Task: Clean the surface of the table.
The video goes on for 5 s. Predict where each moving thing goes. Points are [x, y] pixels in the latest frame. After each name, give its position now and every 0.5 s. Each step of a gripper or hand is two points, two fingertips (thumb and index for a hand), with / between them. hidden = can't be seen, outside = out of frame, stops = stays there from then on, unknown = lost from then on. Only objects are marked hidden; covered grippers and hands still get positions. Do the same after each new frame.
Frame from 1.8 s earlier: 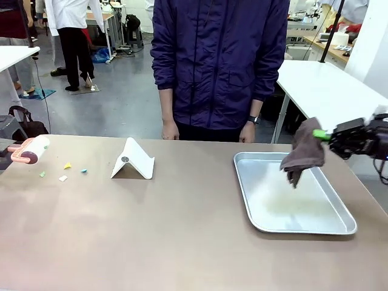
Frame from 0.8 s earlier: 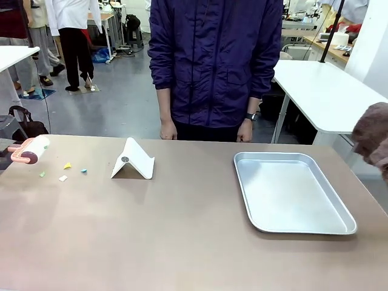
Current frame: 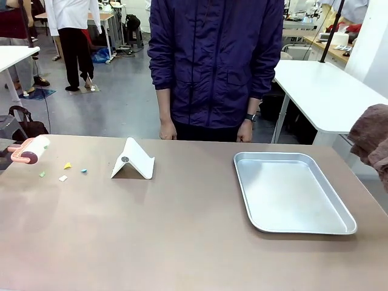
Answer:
pink lint roller with black handle: [18, 149] [18, 149] [22, 147] [19, 141] [8, 155] [7, 168] [22, 170] [42, 172] [64, 172] [72, 162] [48, 132]
yellow paper scrap: [67, 165] [67, 165] [67, 165] [67, 165] [67, 165] [67, 165] [67, 165] [67, 165] hidden hidden [75, 168]
blue paper scrap: [84, 171] [84, 171] [84, 171] [84, 171] [84, 171] [84, 171] [84, 171] [84, 171] [87, 167] [93, 161] hidden
hand on the right: [238, 141]/[244, 143] [237, 141]/[242, 144] [236, 142]/[241, 145] [235, 142]/[241, 146] [235, 143]/[240, 147] stops
robot's left gripper: outside outside outside [1, 132]/[2, 137] outside outside [2, 160]/outside [26, 163]/[24, 168] [51, 167]/[49, 171] [66, 165]/[64, 171] [30, 125]/[32, 131]

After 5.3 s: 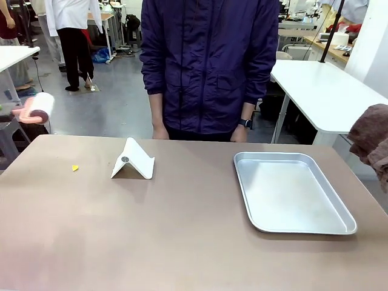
pink lint roller with black handle: [23, 110] [14, 111] [6, 112] [6, 121] [21, 142] [31, 156] [39, 156] [42, 150] [38, 135] [34, 120] [16, 109]
blue paper scrap: hidden hidden hidden hidden hidden [47, 146] [60, 147] [69, 147] hidden hidden hidden
robot's left gripper: outside outside outside outside outside [16, 150]/[15, 155] [24, 151]/[23, 156] [36, 152]/[35, 156] [52, 150]/[51, 155] [52, 141]/[53, 146] outside

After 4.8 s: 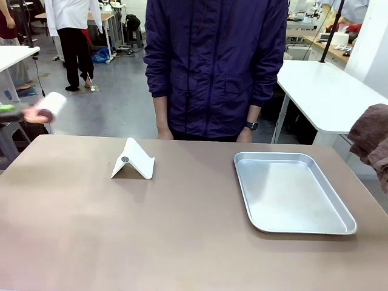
pink lint roller with black handle: [32, 110] [6, 121] [2, 141] [3, 142] [3, 141] [33, 140] [72, 139] [120, 141] [120, 142] [128, 140] [134, 146]
brown towel: [375, 141] [375, 141] [375, 141] [375, 141] [375, 141] [330, 161] [275, 186] [224, 170] [219, 180] [208, 174] [200, 173]
hand on the right: [237, 146]/[242, 150] [239, 147]/[245, 151] [241, 147]/[246, 151] [243, 145]/[248, 150] [244, 144]/[249, 148] stops
robot's left gripper: [10, 110]/[14, 117] outside outside outside outside outside [59, 130]/[60, 136] [106, 129]/[106, 134] [107, 132]/[106, 136] [114, 134]/[112, 138] [128, 135]/[123, 138]
robot's right gripper: outside outside outside outside outside [373, 119]/[375, 117] [278, 165]/[279, 163] [226, 157]/[226, 155] [222, 164]/[221, 162] [216, 160]/[216, 159] [201, 159]/[200, 158]

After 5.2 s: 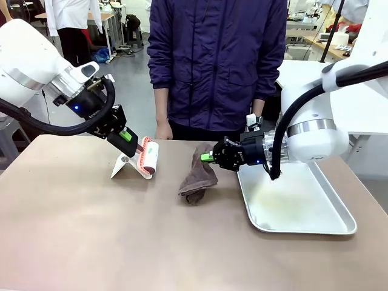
pink lint roller with black handle: [136, 151] [141, 152] [144, 152] [141, 154] [141, 154] [139, 152] [139, 152] [139, 153] [141, 154] [150, 158] [167, 162]
brown towel: [199, 175] [195, 186] [196, 184] stops
robot's left gripper: [130, 140]/[125, 142] [137, 140]/[132, 142] [140, 140]/[135, 141] [139, 142]/[133, 144] [144, 138]/[126, 144] [142, 136]/[124, 141] [135, 124]/[111, 133] [122, 116]/[99, 127] [83, 114]/[71, 134] [53, 117]/[51, 144] [55, 114]/[54, 141]
robot's right gripper: [202, 160]/[201, 159] [201, 180]/[200, 179] [204, 178]/[203, 177] [209, 175]/[208, 175] [211, 178]/[206, 176] [215, 180]/[205, 175] [219, 180]/[204, 173] [222, 172]/[207, 162] [240, 164]/[233, 142] [269, 158]/[269, 128] [270, 158]/[271, 128]

